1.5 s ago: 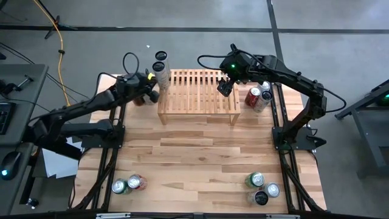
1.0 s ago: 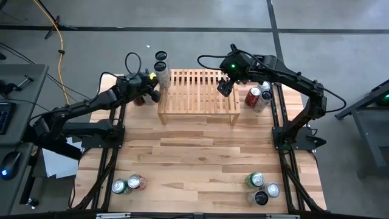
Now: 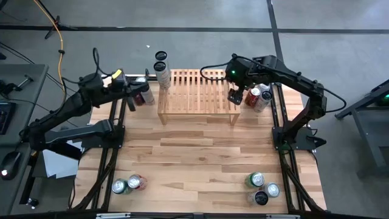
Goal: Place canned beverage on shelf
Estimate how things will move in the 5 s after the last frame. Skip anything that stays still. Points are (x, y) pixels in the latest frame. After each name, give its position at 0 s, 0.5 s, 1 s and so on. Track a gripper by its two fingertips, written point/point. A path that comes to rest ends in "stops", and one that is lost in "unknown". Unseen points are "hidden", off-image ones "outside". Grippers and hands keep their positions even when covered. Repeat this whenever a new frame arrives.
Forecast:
robot's left gripper: (149, 85)/(149, 85) (149, 88)/(149, 88) (148, 84)/(148, 84) (148, 83)/(148, 84) (147, 81)/(148, 84) (155, 63)/(160, 69) (156, 36)/(167, 40) (159, 50)/(170, 50) (156, 52)/(167, 53) (157, 52)/(168, 54) (155, 54)/(166, 57)
robot's right gripper: (231, 92)/(238, 81) (240, 89)/(247, 78) (247, 87)/(254, 75) (247, 87)/(254, 76) (245, 83)/(255, 74) (239, 81)/(249, 71) (243, 72)/(252, 62) (242, 72)/(251, 62) (242, 72)/(251, 62) stops

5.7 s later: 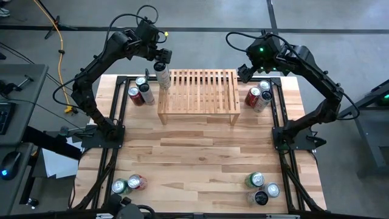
silver can with black lid: (163, 64) (165, 64) (166, 54) (165, 51) (164, 62) stops
robot's left gripper: (155, 55)/(166, 57) (160, 55)/(169, 58) (159, 38)/(168, 40) (155, 40)/(165, 42) (158, 53)/(168, 55) (159, 55)/(169, 57) (159, 55)/(169, 58) stops

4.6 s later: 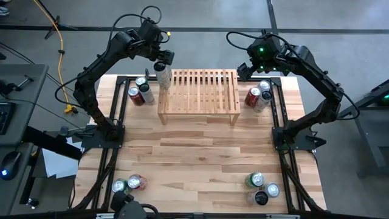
robot's left gripper: (158, 55)/(170, 59) (159, 56)/(172, 60) (159, 47)/(172, 52) (153, 39)/(166, 44) (166, 33)/(177, 42) (173, 54)/(179, 65) (150, 61)/(154, 76) (146, 68)/(150, 81) (148, 67)/(152, 79) (152, 69)/(156, 80) (152, 69)/(156, 80)
robot's right gripper: (239, 68)/(250, 60) (239, 68)/(250, 60) (239, 68)/(250, 61) (239, 68)/(250, 61) (239, 68)/(250, 61) (239, 74)/(247, 64) (234, 78)/(243, 70) (250, 88)/(263, 85) (264, 90)/(277, 92) (261, 92)/(273, 95) (262, 96)/(274, 98)

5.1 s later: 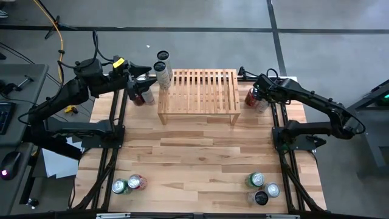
silver can with black lid: (264, 102) (263, 103) (249, 92) (229, 89) (219, 93) stops
robot's left gripper: (152, 69)/(156, 80) (152, 69)/(156, 80) (152, 69)/(156, 80) (152, 69)/(156, 80) (152, 69)/(156, 80) (152, 69)/(156, 80) (152, 69)/(156, 80) (154, 70)/(158, 80) (192, 81)/(195, 97) (211, 85)/(214, 99) (220, 88)/(221, 102)
robot's right gripper: (262, 96)/(274, 98) (262, 97)/(272, 97) (256, 85)/(263, 82) (224, 83)/(231, 75) (216, 92)/(223, 84) (215, 92)/(223, 84) (213, 92)/(221, 82) (218, 81)/(227, 69) (237, 73)/(247, 63) stops

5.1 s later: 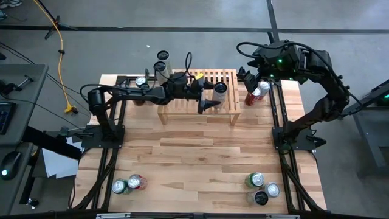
silver can with black lid: (219, 96) (219, 97) (213, 97) (198, 95) (183, 93) (181, 92) (186, 91) (191, 91) stops
robot's left gripper: (220, 89)/(221, 103) (222, 91)/(223, 106) (222, 92)/(224, 102) (202, 80)/(203, 91) (179, 81)/(181, 90) (183, 85)/(186, 93) (192, 84)/(196, 92) stops
robot's right gripper: (237, 75)/(247, 64) (237, 75)/(247, 64) (237, 75)/(247, 64) (234, 72)/(243, 61) (217, 75)/(225, 63) (199, 78)/(205, 66) (190, 82)/(199, 73) (187, 85)/(196, 76) (187, 87)/(197, 79) (184, 84)/(194, 76) (186, 83)/(197, 74)

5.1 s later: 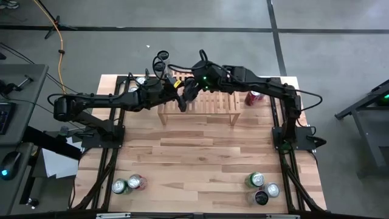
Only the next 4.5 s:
silver can with black lid: (191, 91) (191, 91) (191, 91) (188, 86) (184, 82) (182, 82) (186, 81) (196, 78) (225, 84) (213, 80)
robot's left gripper: (191, 83)/(196, 91) (190, 83)/(195, 91) (191, 83)/(196, 93) (180, 81)/(185, 93) (140, 67)/(142, 81) (144, 68)/(147, 81) (144, 67)/(147, 80) stops
robot's right gripper: (185, 85)/(195, 76) (184, 88)/(194, 79) (186, 88)/(194, 81) (193, 77)/(201, 71) (180, 74)/(189, 69) (180, 74)/(188, 69) (178, 78)/(186, 72) (189, 72)/(196, 64) (235, 79)/(244, 73) (212, 74)/(220, 68)

